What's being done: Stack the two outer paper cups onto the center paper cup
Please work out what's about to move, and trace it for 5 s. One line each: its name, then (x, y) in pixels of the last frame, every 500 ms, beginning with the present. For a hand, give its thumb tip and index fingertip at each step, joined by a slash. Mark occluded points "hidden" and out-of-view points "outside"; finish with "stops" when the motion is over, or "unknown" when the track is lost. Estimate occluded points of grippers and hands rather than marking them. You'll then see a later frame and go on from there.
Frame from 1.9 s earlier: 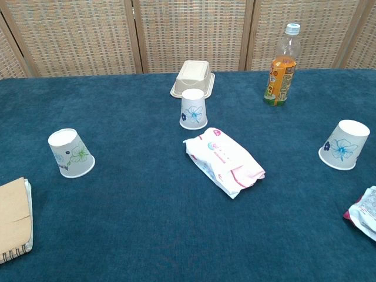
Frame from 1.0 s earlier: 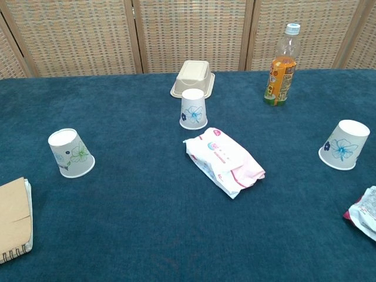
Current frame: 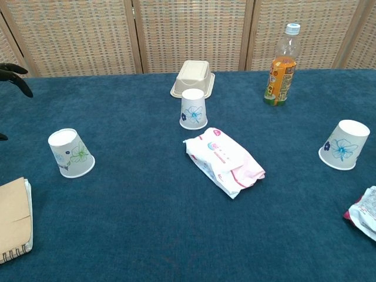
white paper cup with green flower: (72, 153) (72, 153) (75, 152) (86, 115) (128, 81) (168, 78) (182, 87) (187, 90) stops
left robot hand: (7, 139)/(32, 96) (50, 153)/(71, 120) (62, 152)/(76, 128) (75, 116)/(86, 92) (119, 82)/(128, 59) (160, 77)/(169, 53) (172, 88)/(186, 48) (167, 93)/(183, 53) (148, 92)/(165, 66) (148, 92)/(165, 75) (164, 94)/(181, 74)

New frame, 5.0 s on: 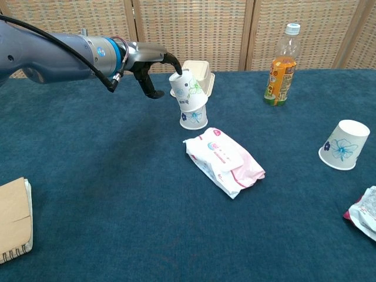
white paper cup with green flower: (188, 90) (189, 90) (189, 90) (191, 93) (193, 104) stops
white paper cup with blue flower: (344, 145) (344, 145) (344, 145) (344, 145) (344, 145) (344, 145) (344, 145) (344, 145) (344, 145) (342, 142) (331, 124)
left robot hand: (164, 94)/(181, 74) (174, 94)/(192, 70) (169, 87)/(187, 64) (170, 95)/(187, 74) (175, 99)/(194, 76) (141, 99)/(161, 64) (33, 123)/(56, 58) outside outside outside outside
right robot hand: outside outside outside outside outside outside outside outside (374, 146)/(354, 113) (362, 148)/(342, 119) (348, 131)/(335, 101)

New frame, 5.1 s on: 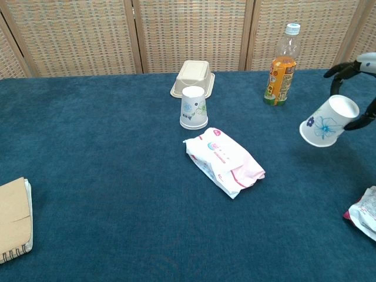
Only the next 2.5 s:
white paper cup with blue flower: (329, 121) (258, 90) (218, 86) (196, 76) (193, 99) (193, 104)
right robot hand: (345, 128)/(333, 98) (273, 97)/(263, 65) (229, 91)/(223, 63) (208, 82)/(202, 55) (203, 89)/(192, 57) (237, 90)/(222, 48)

